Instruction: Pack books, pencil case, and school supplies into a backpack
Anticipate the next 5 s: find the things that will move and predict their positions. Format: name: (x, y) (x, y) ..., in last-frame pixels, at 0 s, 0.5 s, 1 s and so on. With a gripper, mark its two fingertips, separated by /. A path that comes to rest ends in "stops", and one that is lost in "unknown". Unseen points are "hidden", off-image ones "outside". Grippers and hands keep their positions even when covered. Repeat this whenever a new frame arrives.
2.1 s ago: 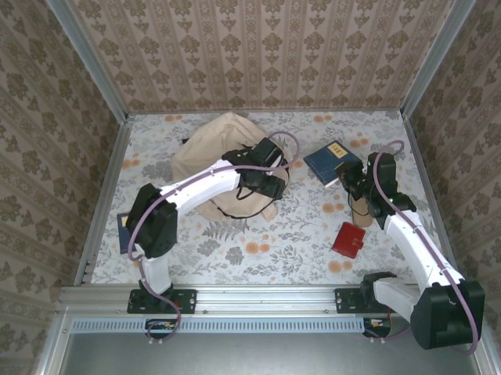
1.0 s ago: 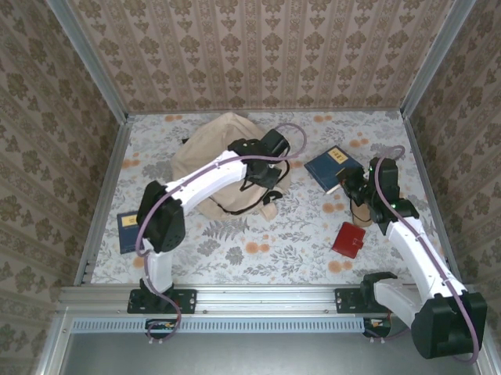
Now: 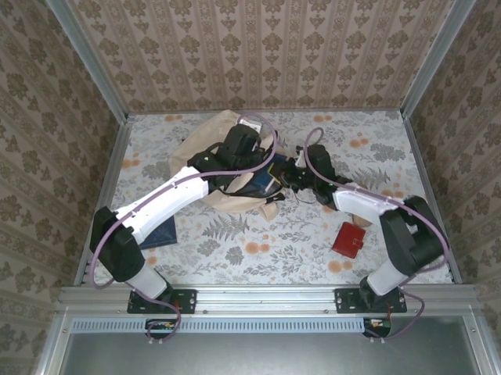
beige backpack: (227, 162) (227, 162) (228, 162) (240, 169) (272, 187) (279, 191) (281, 192) (279, 188) (270, 170) (263, 156) (263, 156)
robot's left gripper: (254, 147)/(254, 147) (250, 146)/(251, 146) (244, 144)/(244, 144) (239, 146)/(245, 145) (172, 191)/(194, 180) (168, 205)/(184, 194) (245, 188)/(255, 186) (268, 198)/(278, 197) (251, 162)/(261, 159) (213, 155)/(233, 149) (153, 216)/(176, 201)
robot's right gripper: (269, 168)/(271, 170) (243, 154)/(245, 156) (239, 151)/(247, 162) (270, 161)/(278, 174) (310, 162)/(326, 178) (324, 171)/(333, 180) (341, 172)/(352, 182) (342, 173)/(355, 184) (312, 176)/(324, 184) (306, 166)/(326, 177) (296, 170)/(318, 179)

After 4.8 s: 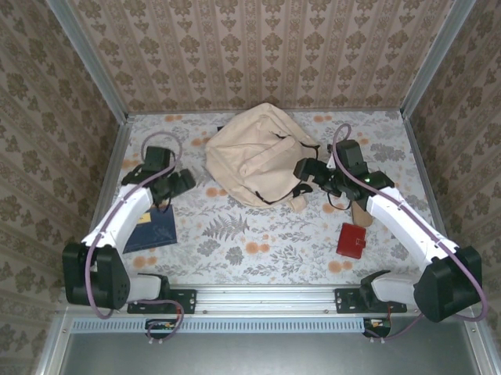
navy book with yellow label: (147, 229) (147, 229) (147, 229) (150, 228) (165, 223) (183, 221) (207, 225) (208, 225) (208, 225) (209, 221) (212, 212)
robot's left gripper: (165, 192)/(187, 180) (157, 216)/(180, 202) (190, 216)/(214, 209) (176, 201)/(201, 191) (159, 219)/(182, 206) (202, 215)/(226, 208) (209, 204)/(235, 198) (170, 230)/(188, 216) (183, 236)/(199, 223) (190, 240)/(207, 228) (205, 223)/(216, 212)
robot's right gripper: (299, 168)/(322, 178) (291, 173)/(314, 181) (291, 174)/(313, 182) (288, 173)/(311, 181) (287, 173)/(311, 181) (288, 173)/(311, 181) (272, 180)/(295, 183) (219, 213)/(237, 207) (222, 222)/(237, 215) (227, 225)/(238, 221) (228, 223)/(238, 221)

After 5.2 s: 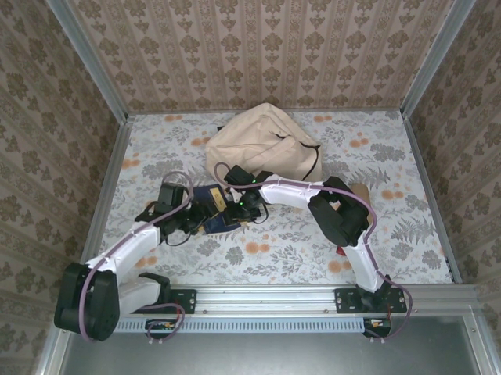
navy book with yellow label: (213, 209) (200, 200) (215, 146) (235, 128) (241, 132) (267, 137) (320, 152) (348, 167) (347, 170) (345, 173) (334, 172)
robot's left gripper: (208, 219)/(217, 209) (205, 209)/(206, 208) (218, 158)/(219, 156) (239, 136)/(239, 134) (240, 135)/(241, 133) (237, 154)/(247, 140) (260, 172)/(280, 173) (287, 162)/(303, 169) (291, 166)/(302, 171) (294, 165)/(297, 166) (279, 147)/(279, 147)
robot's right gripper: (228, 223)/(238, 221) (226, 220)/(241, 218) (242, 166)/(255, 179) (253, 136)/(254, 151) (252, 133)/(252, 139) (275, 143)/(276, 145) (334, 158)/(337, 159) (359, 176)/(361, 178) (356, 181)/(358, 183) (355, 181)/(357, 183) (344, 175)/(346, 176)

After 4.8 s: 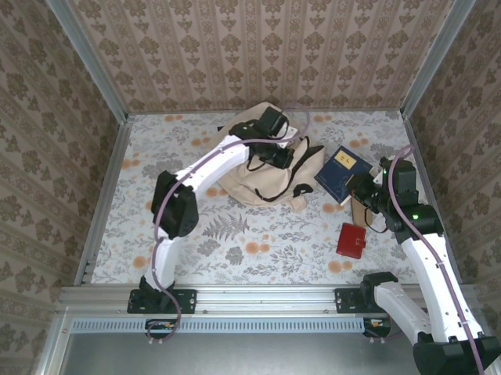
beige backpack: (265, 156) (263, 158) (263, 160) (265, 163) stops
navy book with yellow label: (344, 175) (318, 168) (298, 163) hidden hidden hidden hidden hidden hidden hidden hidden
robot's left gripper: (289, 159)/(290, 160) (276, 143)/(276, 143) (282, 144)/(282, 144) (277, 146)/(277, 146) (274, 143)/(274, 143) (272, 144)/(272, 144) (259, 153)/(276, 155) (201, 195)/(217, 186) (187, 200)/(203, 189) stops
robot's right gripper: (353, 179)/(355, 181) (329, 172)/(330, 174) (305, 167)/(306, 169) (281, 153)/(282, 155) (273, 146)/(281, 159) (293, 151)/(300, 166) (334, 166)/(346, 180) (277, 194)/(293, 194) (246, 210)/(259, 206) (253, 209)/(260, 207) (254, 209)/(262, 207)

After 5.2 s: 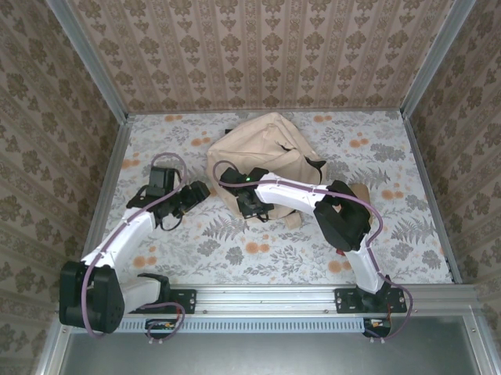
robot's left gripper: (191, 202)/(206, 190) (210, 201)/(223, 192) (239, 202)/(247, 195) (235, 199)/(243, 192) (246, 201)/(253, 196) (247, 202)/(252, 198) (242, 209)/(252, 201) (248, 208)/(256, 201) (252, 204)/(253, 203) (249, 200)/(250, 200) (242, 193)/(242, 193)
robot's right gripper: (256, 208)/(259, 207) (253, 198)/(254, 198) (257, 207)/(258, 207) (257, 206)/(257, 206) (256, 204)/(257, 204) (258, 204)/(258, 204) (258, 206)/(258, 206) (260, 208)/(261, 208) (268, 207)/(268, 207) (281, 200)/(282, 200) (285, 191)/(286, 191)

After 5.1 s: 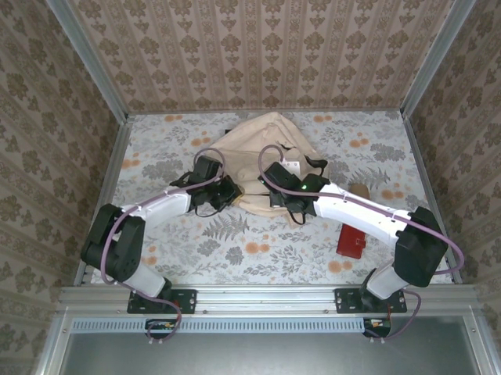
beige backpack: (268, 165) (264, 165) (263, 166) (262, 166) (260, 167) (253, 169) (247, 172) (246, 173) stops
robot's left gripper: (240, 192)/(240, 192) (222, 195)/(231, 187) (232, 204)/(242, 191) (240, 197)/(242, 194) (238, 195)/(238, 195) (215, 194)/(215, 193) (184, 202)/(197, 190) (203, 212)/(214, 196) (213, 205)/(221, 193) (217, 204)/(218, 204) (216, 202)/(217, 201)
robot's right gripper: (286, 189)/(286, 189) (265, 186)/(265, 186) (253, 191)/(254, 190) (260, 190)/(261, 189) (288, 178)/(288, 178) (295, 174)/(296, 174) (247, 194)/(248, 194) (227, 188)/(228, 188) (237, 196)/(238, 196) (258, 199)/(258, 199) (267, 191)/(267, 191)

